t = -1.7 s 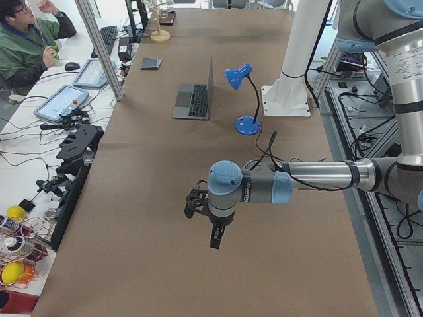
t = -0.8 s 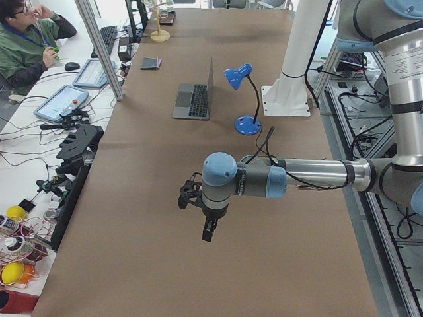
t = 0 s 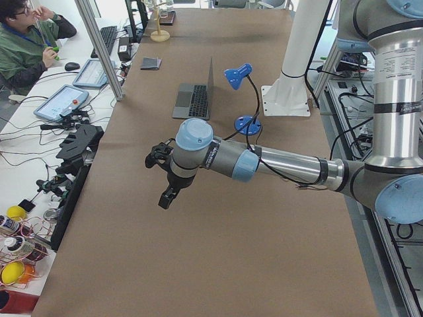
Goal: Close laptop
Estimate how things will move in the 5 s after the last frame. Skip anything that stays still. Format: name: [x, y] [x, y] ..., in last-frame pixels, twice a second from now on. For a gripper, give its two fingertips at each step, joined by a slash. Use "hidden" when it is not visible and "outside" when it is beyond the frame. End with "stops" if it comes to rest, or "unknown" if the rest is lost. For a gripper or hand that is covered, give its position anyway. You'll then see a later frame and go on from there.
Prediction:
robot's left gripper: [165, 205]/[180, 186] [161, 183]/[177, 166] [167, 149]/[180, 132] [189, 118]/[195, 100] [201, 106]/[207, 89] [209, 99]/[212, 89] [214, 90]/[214, 90] [216, 90]/[216, 90] [215, 90]/[215, 90] stops
robot's right gripper: [217, 9]/[214, 5] [216, 8]/[213, 5] [216, 14]/[215, 12] [223, 23]/[224, 21] [227, 38]/[230, 34] [233, 46]/[234, 42] [235, 49]/[235, 49] [231, 55]/[231, 55] [226, 58]/[226, 58] [218, 62]/[218, 62] [213, 65]/[213, 65]

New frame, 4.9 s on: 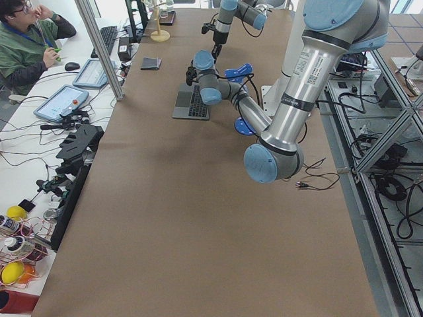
robot's left gripper: [212, 90]/[212, 90] [208, 91]/[208, 91] [198, 92]/[198, 92] [190, 95]/[190, 95] [182, 100]/[182, 100] [177, 105]/[177, 105] [176, 111]/[176, 111] [178, 115]/[178, 115] [174, 105]/[174, 105] [170, 106]/[173, 102] [158, 134]/[170, 121]
robot's right gripper: [213, 65]/[213, 65] [207, 66]/[207, 66] [200, 67]/[200, 67] [194, 72]/[194, 72] [191, 78]/[191, 78] [188, 83]/[188, 83] [187, 86]/[187, 86] [186, 86]/[186, 86] [182, 74]/[182, 74] [184, 51]/[185, 51] [192, 31]/[193, 27]

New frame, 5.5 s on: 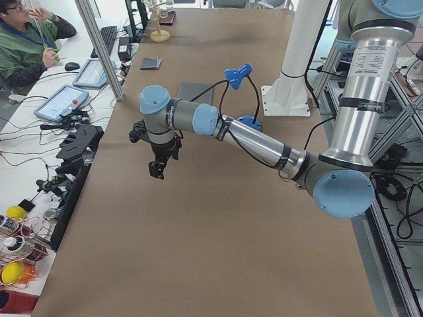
robot's left gripper: [162, 178]/[175, 160] [180, 225]/[192, 203] [185, 239]/[195, 214] [189, 241]/[200, 217] [191, 242]/[202, 217] [192, 242]/[202, 218] [197, 242]/[207, 217] stops
robot's right gripper: [206, 9]/[206, 4] [223, 2]/outside [230, 4]/outside stops

